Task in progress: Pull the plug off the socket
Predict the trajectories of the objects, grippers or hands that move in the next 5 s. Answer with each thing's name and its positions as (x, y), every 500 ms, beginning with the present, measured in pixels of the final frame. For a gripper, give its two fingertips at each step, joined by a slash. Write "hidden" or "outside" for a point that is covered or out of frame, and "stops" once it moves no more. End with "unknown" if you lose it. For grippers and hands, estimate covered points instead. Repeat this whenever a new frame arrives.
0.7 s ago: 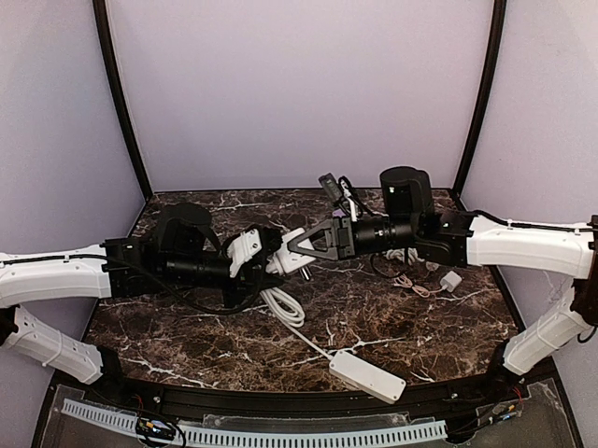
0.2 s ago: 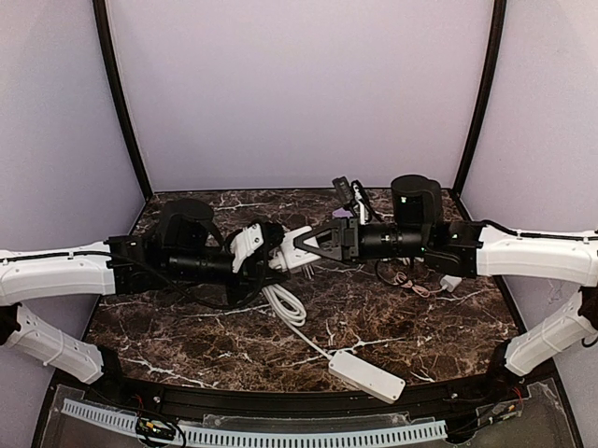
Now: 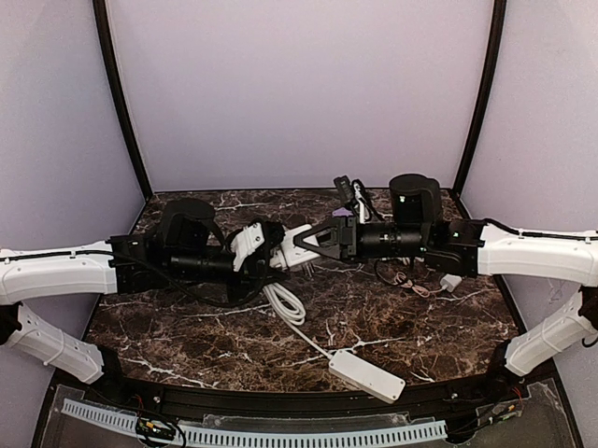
white cube socket: (300, 246) (303, 246) (305, 251) (302, 245) (304, 246) (306, 247) (303, 247) (300, 246) (302, 244) (304, 244) (328, 226)
robot's right gripper: (303, 239)/(312, 243) (306, 239)/(314, 241) (308, 246)/(315, 247) (306, 238)/(316, 242) (306, 241)/(313, 243) (308, 244)/(311, 246) (307, 241)/(314, 243) (304, 241)/(313, 243) (304, 240)/(310, 244) (307, 237)/(313, 241) (322, 234)/(328, 237)

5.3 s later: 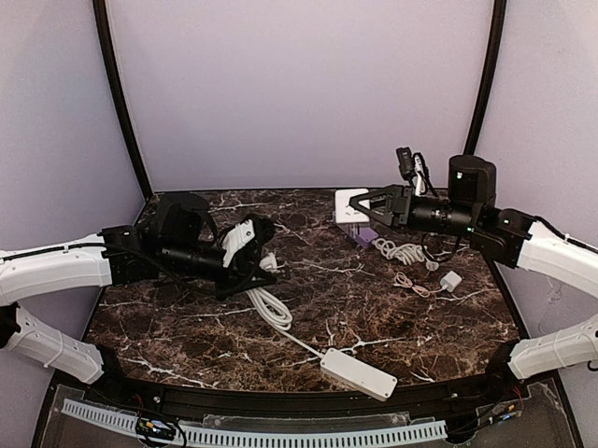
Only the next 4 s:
white cube socket: (352, 206) (371, 251) (380, 277) (379, 284) stops
white round plug: (268, 262) (259, 251) (229, 223) (210, 229) (222, 246) (233, 252) stops
white power strip: (359, 374) (354, 372) (321, 347) (299, 325) stops
robot's left gripper: (273, 274)/(275, 280) (261, 261)/(263, 266) (230, 234)/(234, 236) (211, 242)/(215, 242) (209, 251)/(220, 253) (200, 251)/(227, 254) (159, 216)/(190, 213) (105, 225)/(135, 211) (101, 255)/(133, 245)
robot's right gripper: (356, 204)/(363, 209) (369, 246)/(384, 247) (377, 272)/(392, 271) (376, 279)/(390, 278) (367, 278)/(396, 276) (364, 270)/(399, 269) (381, 238)/(412, 239) (432, 214)/(461, 217) (446, 239)/(477, 237)

